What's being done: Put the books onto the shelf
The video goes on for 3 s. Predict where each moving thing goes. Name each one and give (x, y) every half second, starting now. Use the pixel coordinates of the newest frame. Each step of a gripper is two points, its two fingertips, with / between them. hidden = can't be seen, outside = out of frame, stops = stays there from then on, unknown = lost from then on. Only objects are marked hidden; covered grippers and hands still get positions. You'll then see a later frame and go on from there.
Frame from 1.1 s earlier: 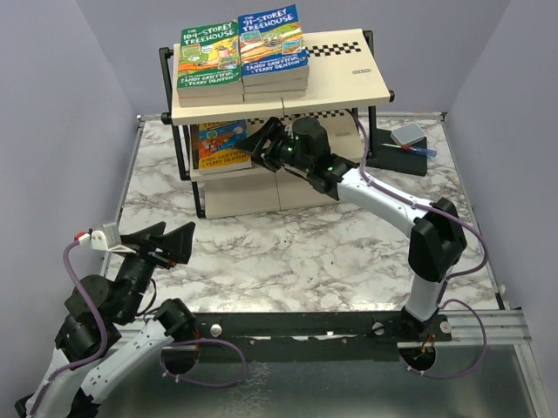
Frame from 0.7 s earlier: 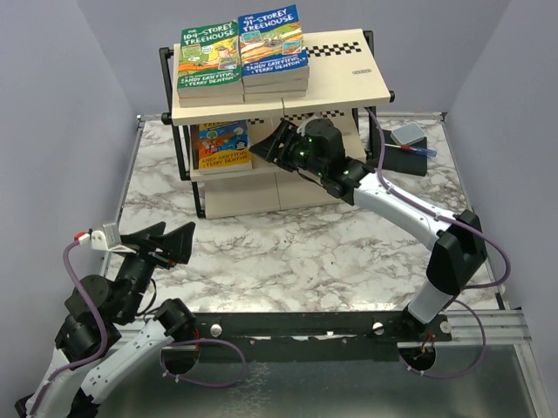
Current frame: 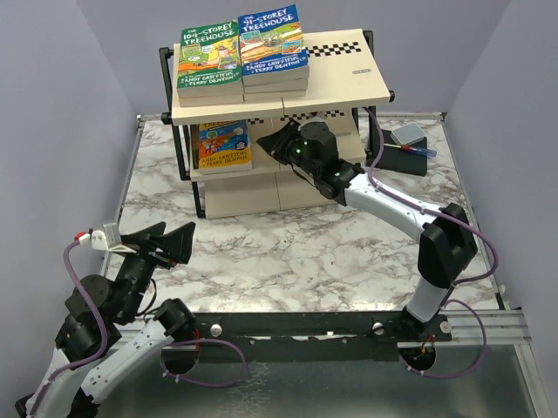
robot's left gripper: (164, 222)/(191, 222) (164, 222)/(192, 222) (164, 222)/(192, 222) (165, 222)/(192, 222) (170, 220)/(199, 219) (188, 214)/(220, 215) (221, 206)/(251, 216)
robot's right gripper: (259, 140)/(261, 141) (251, 135)/(252, 135) (243, 129)/(243, 129) (260, 142)/(263, 144) (317, 151)/(330, 157) (354, 179)/(381, 181) (361, 191)/(390, 190)

